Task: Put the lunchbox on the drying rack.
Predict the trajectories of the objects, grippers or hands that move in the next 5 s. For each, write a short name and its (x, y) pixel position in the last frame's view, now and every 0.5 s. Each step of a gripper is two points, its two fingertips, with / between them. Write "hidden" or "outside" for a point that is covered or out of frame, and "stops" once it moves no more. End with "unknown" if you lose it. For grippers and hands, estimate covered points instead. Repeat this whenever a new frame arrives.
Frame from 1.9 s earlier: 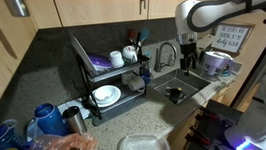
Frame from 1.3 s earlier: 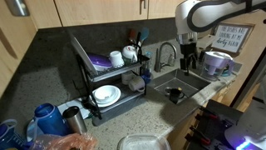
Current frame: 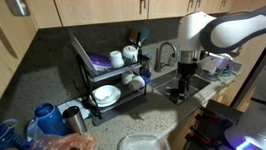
clear plastic lunchbox: (144, 147) (144, 147) (144, 147) (144, 147) (144, 147) (144, 147) (144, 147) (141, 144) (141, 137) (145, 132) (144, 123)
gripper: (185, 91)/(181, 99) (186, 92)/(182, 100) (179, 105)/(178, 117) (173, 121)/(174, 136) (165, 129)/(164, 145) (159, 126)/(156, 141) (157, 130)/(153, 142) (155, 136)/(154, 139) (158, 135)/(158, 135) (161, 131)/(161, 131) (158, 122)/(158, 122)

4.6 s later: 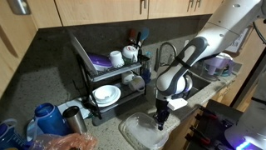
clear plastic lunchbox: (145, 131) (144, 121) (143, 116) (143, 112) (142, 111) (140, 103) (140, 96) (137, 94) (133, 91) (130, 89) (128, 86)
gripper: (161, 129)/(160, 129) (158, 122)/(158, 122) (157, 119)/(157, 118) (156, 118)/(156, 118) (155, 119)/(155, 119) (152, 112)/(151, 112) (149, 107)/(149, 106) (145, 107)/(145, 106) (141, 103)/(141, 102) (137, 101)/(137, 100) (135, 97)/(135, 97)

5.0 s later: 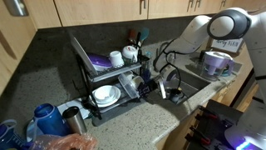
clear plastic lunchbox: (128, 86) (126, 85) (125, 84) (125, 84) (125, 84) (124, 84) (122, 85) stops
gripper: (135, 97)/(135, 97) (132, 96)/(132, 95) (131, 94)/(130, 93) (130, 93)/(130, 93) (130, 93)/(130, 92) (131, 92)/(130, 89) (134, 90)/(132, 84) (138, 91)/(136, 84) (145, 99)/(142, 91) (156, 105)/(152, 97) (162, 107)/(158, 102)

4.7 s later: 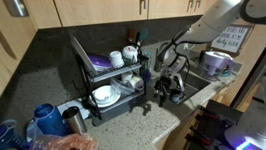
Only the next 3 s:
gripper: (160, 107)/(155, 98) (164, 108)/(159, 105) (166, 107)/(164, 108) (169, 104)/(168, 108) (171, 101)/(170, 108) (171, 98)/(169, 106) (173, 94)/(171, 105)

